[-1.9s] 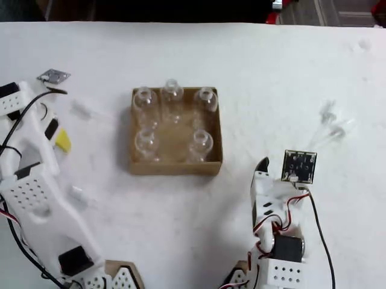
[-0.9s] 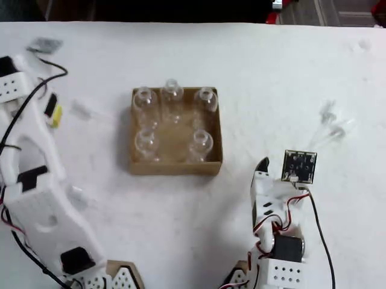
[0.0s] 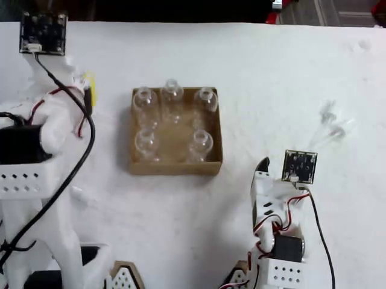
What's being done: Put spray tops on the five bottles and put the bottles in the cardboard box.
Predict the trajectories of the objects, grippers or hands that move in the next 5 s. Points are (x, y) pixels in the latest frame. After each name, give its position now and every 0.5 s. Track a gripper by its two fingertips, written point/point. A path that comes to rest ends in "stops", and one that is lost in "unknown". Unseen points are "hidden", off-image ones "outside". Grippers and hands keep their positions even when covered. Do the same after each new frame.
clear spray top: (80, 81) (102, 57) (123, 34) (112, 22) hidden hidden hidden hidden hidden hidden hidden
left gripper: (76, 73)/(89, 72) (97, 51)/(111, 51) (117, 29)/(133, 31) (120, 25)/(129, 27) (108, 23)/(113, 25) (96, 46)/(100, 47) (86, 86)/(91, 86) (77, 126)/(82, 126) (80, 157)/(85, 157) (93, 182)/(98, 182) (100, 197)/(106, 197)
right gripper: (267, 157)/(271, 160) (267, 157)/(271, 160) (267, 157)/(271, 160) (267, 157)/(271, 160) (267, 157)/(271, 160) (267, 157)/(271, 160) (267, 158)/(271, 161) (267, 159)/(271, 161) (262, 170)/(266, 172) (253, 188)/(257, 189) (247, 199)/(252, 199)

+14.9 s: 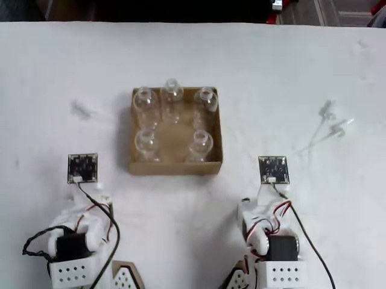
clear spray top: (326, 123) (326, 123) (326, 123) (323, 121) (318, 119) stops
clear spray top: (335, 132) (335, 132) (336, 133) (337, 138) (338, 143) stops
left gripper: (100, 197)/(106, 197) (100, 197)/(106, 197) (100, 197)/(106, 197) (100, 197)/(106, 197) (100, 197)/(106, 197) (100, 197)/(106, 197) (100, 197)/(106, 197) (101, 197)/(106, 197) (101, 197)/(107, 197) (101, 197)/(106, 197) (93, 184)/(99, 183)
right gripper: (247, 199)/(252, 199) (247, 199)/(252, 199) (247, 199)/(252, 199) (247, 199)/(252, 199) (247, 199)/(252, 199) (227, 202)/(232, 201) (211, 203)/(216, 202) (212, 201)/(217, 200) (216, 197)/(221, 196) stops

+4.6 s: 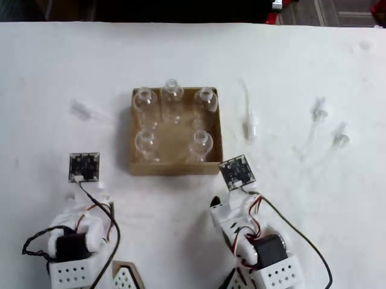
clear spray top: hidden hidden hidden hidden hidden (81, 196) (81, 196) (79, 195) (70, 185) (51, 157) (37, 146)
left gripper: (101, 196)/(106, 196) (91, 181)/(97, 180) (82, 165)/(89, 163) (74, 160)/(84, 155) (69, 170)/(85, 160) (64, 181)/(86, 164) (70, 191)/(87, 179) (72, 196)/(85, 189) (61, 184)/(74, 177) (41, 155)/(55, 149) (27, 146)/(45, 136)
right gripper: (217, 196)/(221, 195) (217, 197)/(222, 196) (217, 198)/(222, 197) (219, 198)/(223, 198) (222, 197)/(227, 197) (226, 196)/(231, 196) stops

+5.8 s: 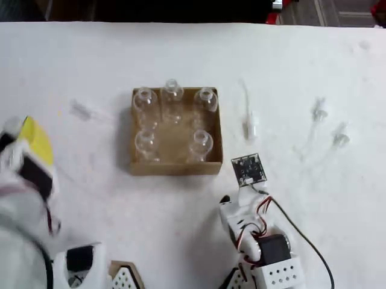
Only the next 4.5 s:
clear spray top: (14, 129) (16, 149) (21, 154) (36, 152) (68, 136) (71, 116) (120, 109) (155, 109) (158, 112) (154, 107)
left gripper: (5, 131)/(29, 116) (5, 145)/(29, 134) (10, 146)/(32, 139) (25, 141)/(47, 138) (60, 124)/(81, 125) (63, 103)/(85, 105) (115, 97)/(135, 101) (151, 96)/(170, 102) (154, 99)/(172, 106) (150, 94)/(169, 101)

